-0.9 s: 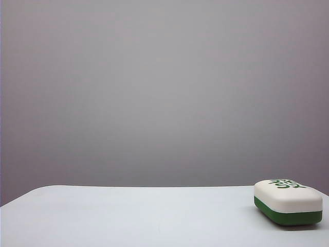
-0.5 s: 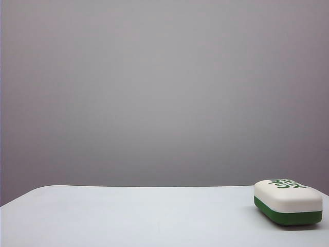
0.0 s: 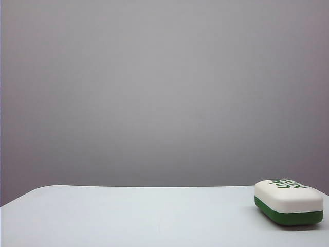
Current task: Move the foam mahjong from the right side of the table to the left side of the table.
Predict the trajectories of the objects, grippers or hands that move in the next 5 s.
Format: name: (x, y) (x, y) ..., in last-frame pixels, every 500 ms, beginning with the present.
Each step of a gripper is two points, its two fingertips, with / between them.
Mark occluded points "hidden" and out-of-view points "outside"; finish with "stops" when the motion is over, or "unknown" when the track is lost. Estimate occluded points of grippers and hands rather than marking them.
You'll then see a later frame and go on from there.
white and green foam mahjong tile: (288, 202) (288, 202) (288, 202) (288, 202) (245, 210) (205, 220) (170, 218) (129, 216) (82, 220) (52, 222) (35, 222)
robot's left gripper: outside (12, 8)/(12, 8) (29, 55)/(29, 55) (32, 51)/(32, 51) (28, 56)/(28, 56) (21, 63)/(21, 63) (21, 63)/(21, 63) (9, 64)/(9, 64) outside outside outside
robot's right gripper: outside outside outside (313, 191)/(313, 191) (269, 200)/(269, 200) (235, 220)/(235, 220) (203, 222)/(203, 222) (159, 208)/(159, 208) (118, 226)/(118, 226) (83, 227)/(83, 227) (70, 231)/(70, 231)

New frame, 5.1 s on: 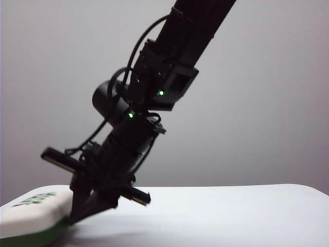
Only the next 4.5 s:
white and green foam mahjong tile: (32, 222) (25, 222) (28, 222) stops
robot's right gripper: (67, 226)/(67, 226) (59, 226)/(59, 226) (76, 207)/(76, 207) (147, 88)/(147, 88) (181, 16)/(181, 16) outside outside outside outside outside

